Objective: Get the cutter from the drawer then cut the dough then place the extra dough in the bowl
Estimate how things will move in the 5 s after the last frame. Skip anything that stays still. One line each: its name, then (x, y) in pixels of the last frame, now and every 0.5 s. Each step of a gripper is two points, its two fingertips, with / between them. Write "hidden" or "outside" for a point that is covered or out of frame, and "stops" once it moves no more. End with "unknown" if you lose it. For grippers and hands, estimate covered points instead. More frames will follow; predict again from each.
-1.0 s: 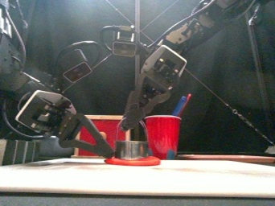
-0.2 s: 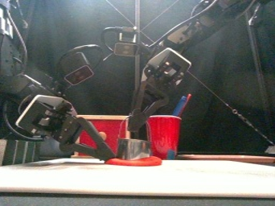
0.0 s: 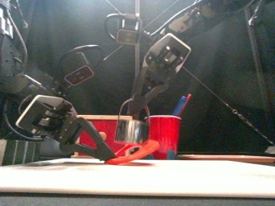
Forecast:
round metal cutter: (132, 124) (156, 94) (221, 137) (226, 144) stops
red dough ring: (134, 153) (134, 161) (132, 161) (134, 159) (133, 159) (131, 160) stops
red dough disc: (131, 143) (156, 108) (226, 154) hidden hidden hidden hidden hidden hidden hidden hidden
left gripper: (112, 160)/(114, 158) (112, 160)/(114, 158) (109, 160)/(111, 158) (113, 148)/(115, 146) (115, 136)/(117, 135) (117, 125)/(119, 124) (119, 114)/(121, 112) (122, 128)/(125, 126) (127, 149)/(129, 147) (130, 158)/(132, 157) (131, 159)/(134, 157)
right gripper: (133, 113)/(135, 115) (157, 84)/(159, 86) (213, 126)/(211, 126) (225, 134)/(214, 135) (223, 134)/(210, 136) (218, 132)/(204, 135) (213, 129)/(198, 133) (203, 127)/(190, 130) (192, 124)/(183, 127) (188, 123)/(180, 127) (190, 124)/(182, 128)

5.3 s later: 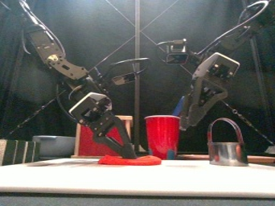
red dough ring: (130, 160) (130, 160) (136, 144) (126, 118) (100, 97) (70, 93) (61, 123) (63, 128) (65, 127) (66, 126) (65, 123)
left gripper: (132, 160)/(135, 158) (133, 160)/(135, 158) (137, 131)/(139, 130) (127, 100)/(129, 98) (104, 83)/(106, 81) (76, 80)/(78, 78) (66, 108)/(68, 106) (69, 115)/(69, 114) (71, 112)/(65, 116) (73, 111)/(63, 118) (72, 108)/(63, 116)
right gripper: (192, 125)/(183, 129) (192, 125)/(183, 129) (192, 125)/(183, 129) (192, 125)/(183, 129) (192, 125)/(183, 130) (192, 129)/(184, 133) (191, 130)/(183, 133) (191, 130)/(183, 133) (190, 131)/(183, 134) (190, 132)/(182, 135) (186, 132)/(180, 135)

